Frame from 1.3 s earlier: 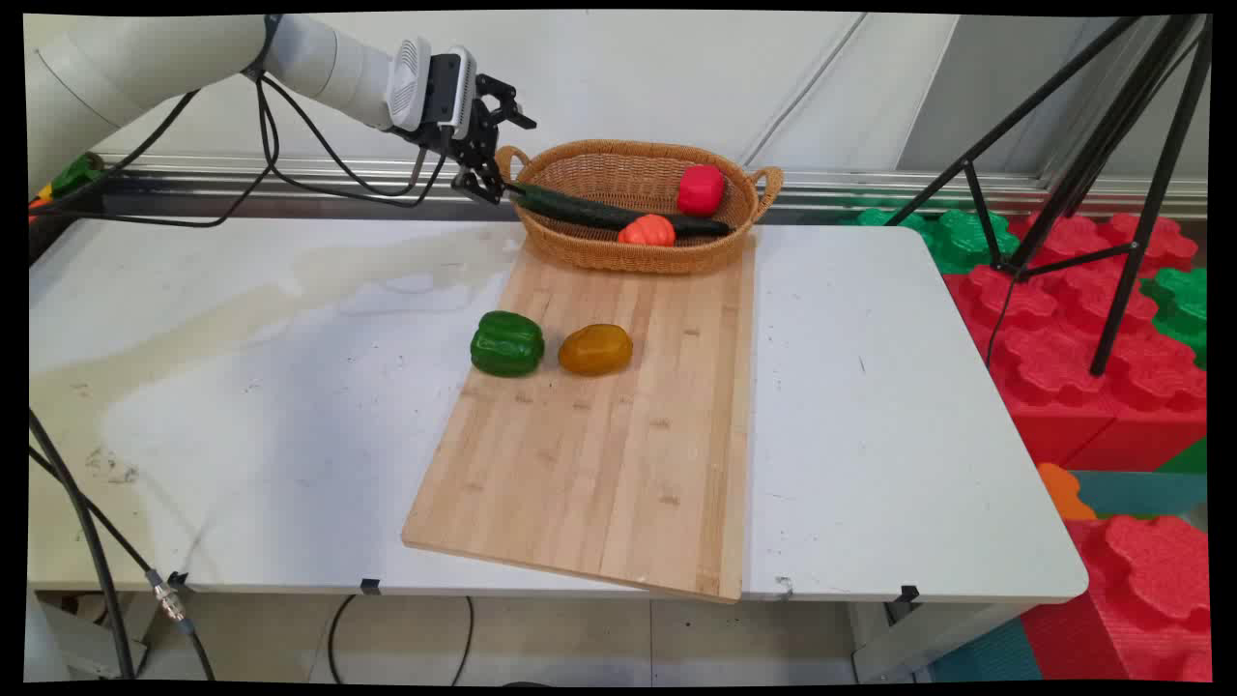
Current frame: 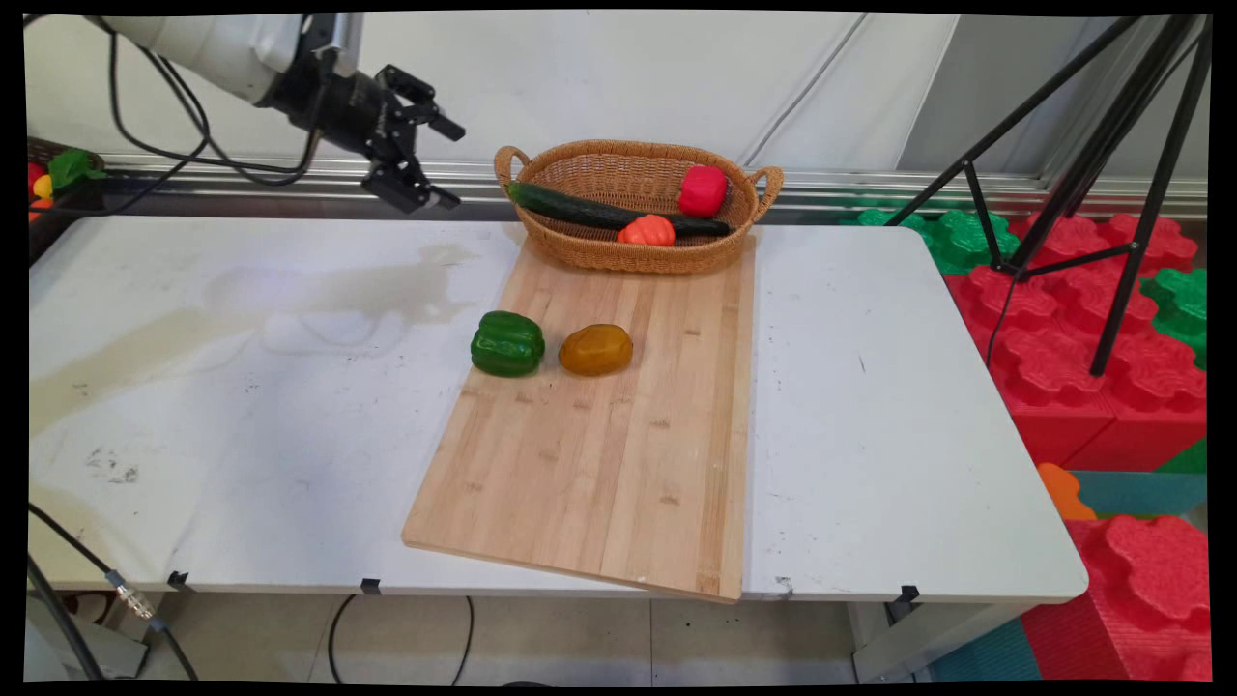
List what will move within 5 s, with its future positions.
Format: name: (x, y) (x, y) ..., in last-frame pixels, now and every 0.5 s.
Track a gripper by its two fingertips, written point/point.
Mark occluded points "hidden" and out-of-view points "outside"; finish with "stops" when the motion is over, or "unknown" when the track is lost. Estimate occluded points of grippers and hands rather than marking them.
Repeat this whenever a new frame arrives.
yellow-orange mango: (595, 350) (595, 350) (595, 350) (595, 350) (595, 350) (595, 350) (595, 350) (597, 348) (597, 343) (586, 309) (576, 228)
black two-finger gripper: (458, 203)/(462, 133) (437, 219)/(445, 152) (446, 234)/(452, 168) (490, 283)/(498, 221) (534, 323)/(535, 265) (566, 354)/(566, 297) (583, 368)/(582, 312) (598, 369)/(593, 326) (599, 362)/(594, 324) (585, 329)/(581, 290) (577, 247)/(571, 213)

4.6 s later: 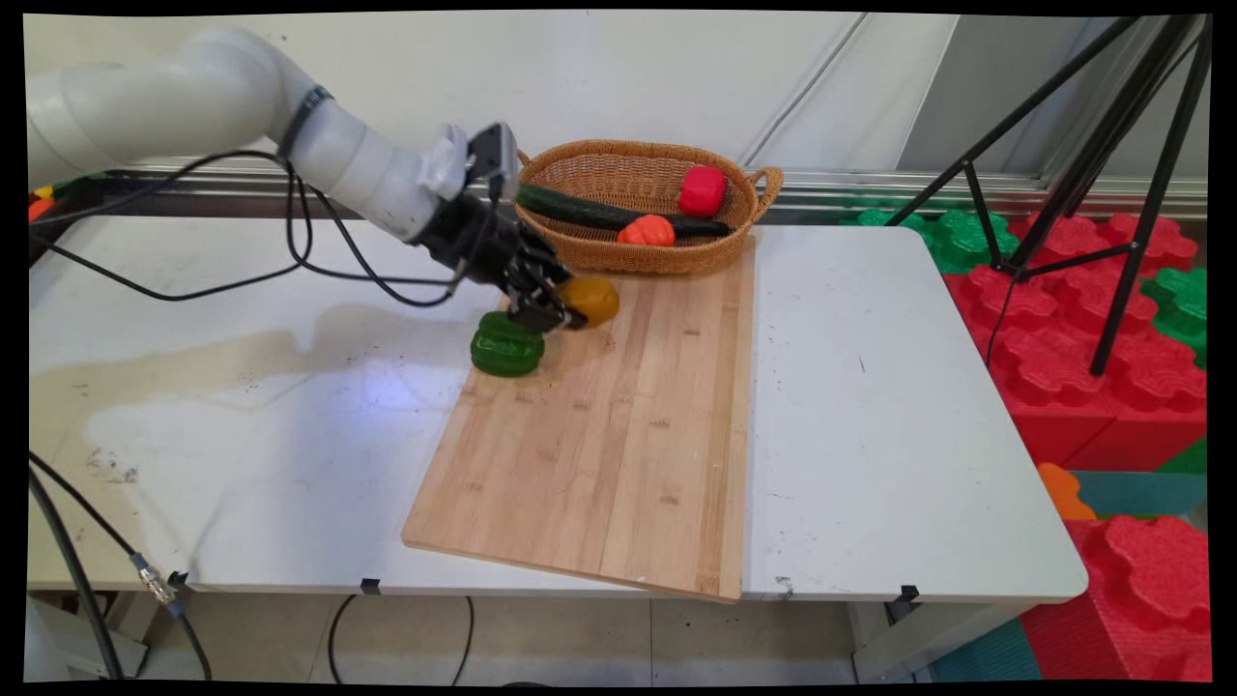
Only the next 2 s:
yellow-orange mango: (584, 302) (574, 210) (572, 136) (583, 122) (595, 137)
black two-finger gripper: (582, 321)/(578, 282) (575, 229)/(570, 195) (577, 156)/(569, 123) (588, 140)/(579, 110) (601, 153)/(591, 126)

